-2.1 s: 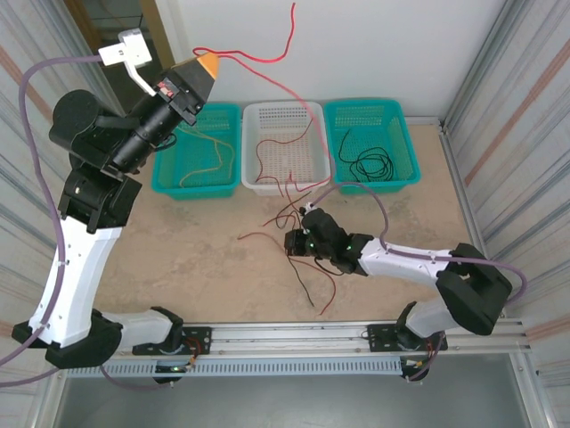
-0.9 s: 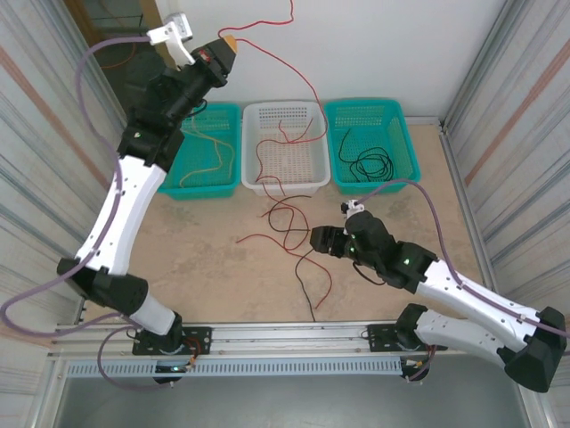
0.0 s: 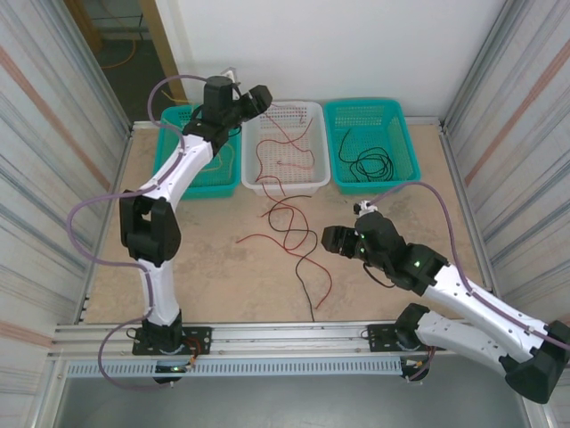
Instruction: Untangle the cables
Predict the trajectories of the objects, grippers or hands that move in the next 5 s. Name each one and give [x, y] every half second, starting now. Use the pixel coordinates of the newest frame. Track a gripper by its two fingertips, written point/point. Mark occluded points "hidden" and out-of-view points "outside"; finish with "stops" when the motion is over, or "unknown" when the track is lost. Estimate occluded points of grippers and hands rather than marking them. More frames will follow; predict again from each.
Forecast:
black cable: [297, 242] [297, 242] [297, 242] [297, 242] [292, 241] [290, 229] [291, 218] [289, 214] [285, 204] [282, 194] [281, 189]
robot's left gripper: [248, 103]/[266, 94] [226, 121]/[244, 119] [218, 192]/[230, 191] [230, 196]/[240, 195] [238, 198]/[252, 198] [258, 198]/[276, 204] [259, 194]/[277, 204] [267, 196]/[267, 197] [267, 191]/[267, 191] stops
robot's right gripper: [326, 233]/[345, 234] [317, 239]/[337, 241] [309, 240]/[323, 240] [313, 242]/[318, 242] [307, 229]/[308, 229] [302, 206]/[302, 206] [298, 198]/[299, 198] [297, 198]/[298, 198] [288, 201]/[303, 197] [289, 204]/[305, 200] [295, 201]/[295, 201]

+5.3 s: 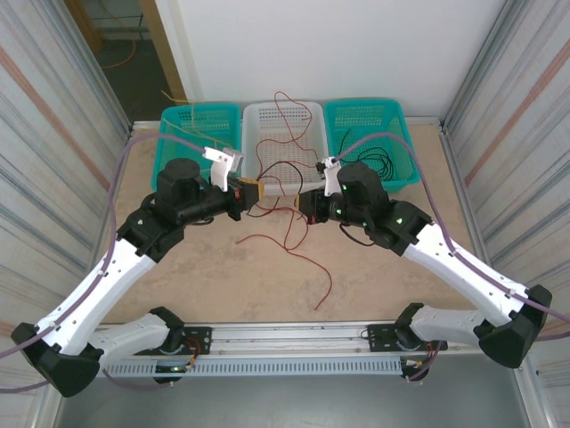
black cable: [281, 186] [305, 160] [363, 123] [354, 137] stops
red cable: [281, 226] [281, 226] [281, 226] [281, 226] [281, 226] [281, 226] [282, 233] [289, 218] [300, 199] [285, 179] [284, 168]
robot's left gripper: [263, 186]/[264, 187] [245, 177]/[267, 187] [244, 181]/[264, 189] [243, 188]/[262, 193] [241, 188]/[259, 192] [237, 189]/[255, 193] [237, 189]/[254, 193] [236, 189]/[253, 192] [242, 189]/[259, 192] [260, 187]/[275, 195] [278, 195]/[289, 204]
robot's right gripper: [298, 198]/[299, 198] [319, 172]/[319, 172] [376, 130]/[376, 130] [345, 160]/[361, 165] [311, 233]/[327, 234] [301, 237]/[314, 238] [304, 237]/[304, 237] [313, 213]/[314, 213] [325, 194]/[325, 194] [312, 174]/[312, 174] [315, 163]/[316, 163]

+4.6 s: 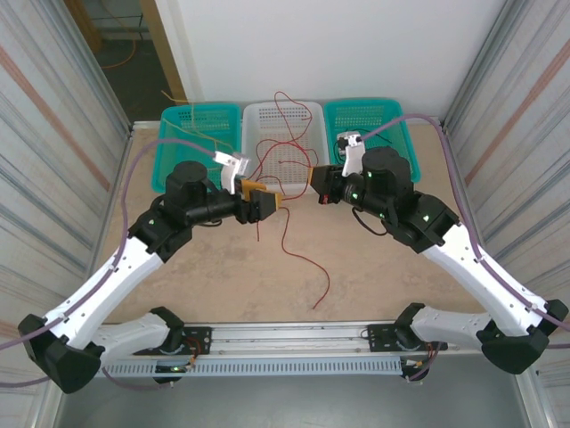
red cable: [281, 175] [284, 166] [285, 161] [285, 162] [277, 142] [268, 122] [271, 123] [275, 124] [281, 133] [290, 145] [291, 148]
robot's left gripper: [267, 189]/[281, 198] [282, 197]/[290, 205] [288, 203]/[289, 204] [282, 202]/[283, 203] [274, 191]/[275, 192] [263, 128]/[264, 129] [276, 109]/[277, 109] [277, 107]/[278, 108] [278, 110]/[279, 110] [258, 108]/[286, 107] [255, 105]/[288, 104]
robot's right gripper: [311, 171]/[311, 171] [317, 161]/[317, 161] [317, 154]/[318, 155] [318, 156]/[318, 156] [319, 156]/[333, 159] [339, 173]/[354, 178] [344, 187]/[360, 192] [340, 195]/[357, 199] [333, 207]/[351, 210] [338, 211]/[358, 215] [331, 212]/[351, 215]

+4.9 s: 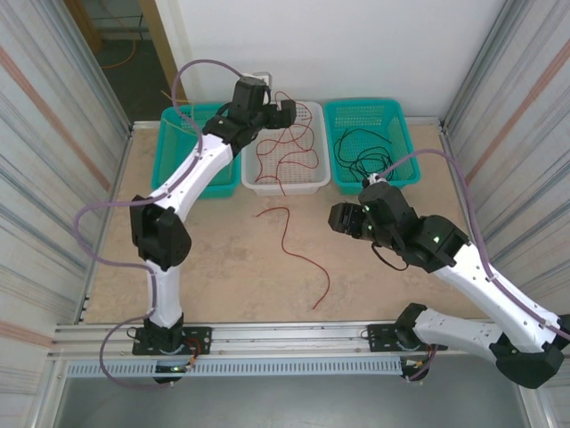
red cable: [297, 254] [297, 254] [297, 254] [297, 254] [295, 252] [288, 244] [275, 222] [271, 203] [264, 204] [257, 199] [261, 184]
robot's left gripper: [257, 108]/[288, 108] [271, 111]/[298, 112] [250, 178]/[272, 183] [232, 198]/[254, 201] [238, 196]/[257, 199] [240, 195]/[260, 198] [248, 190]/[267, 192] [253, 192]/[274, 191] [255, 190]/[271, 185] [260, 183]/[261, 183] [275, 192]/[276, 192]
robot's right gripper: [334, 214]/[354, 217] [319, 212]/[342, 214] [315, 251]/[335, 249] [311, 280]/[328, 275] [318, 283]/[329, 280] [312, 261]/[312, 261] [301, 223]/[301, 223] [290, 201]/[291, 200] [279, 210]/[280, 209] [270, 217]/[271, 217] [293, 183]/[314, 180]

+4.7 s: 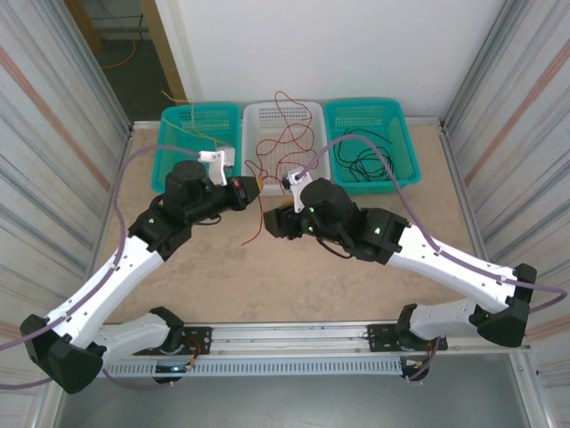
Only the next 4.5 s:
red cable: [255, 196] [265, 176] [272, 162] [274, 159] [276, 156] stops
robot's left gripper: [262, 183]/[263, 183] [275, 192]/[276, 192] [287, 124]/[288, 125] [273, 103]/[274, 103] [268, 102]/[285, 101] [260, 123]/[276, 121] [189, 185]/[221, 188] [143, 231]/[175, 223] [158, 209]/[189, 205] [167, 201]/[198, 200]
robot's right gripper: [267, 213]/[283, 205] [298, 179]/[319, 177] [332, 185]/[353, 186] [340, 184]/[362, 187] [343, 187]/[365, 191] [344, 186]/[366, 190] [346, 183]/[376, 191] [396, 214]/[429, 226] [420, 221]/[450, 238] [384, 201]/[413, 206]

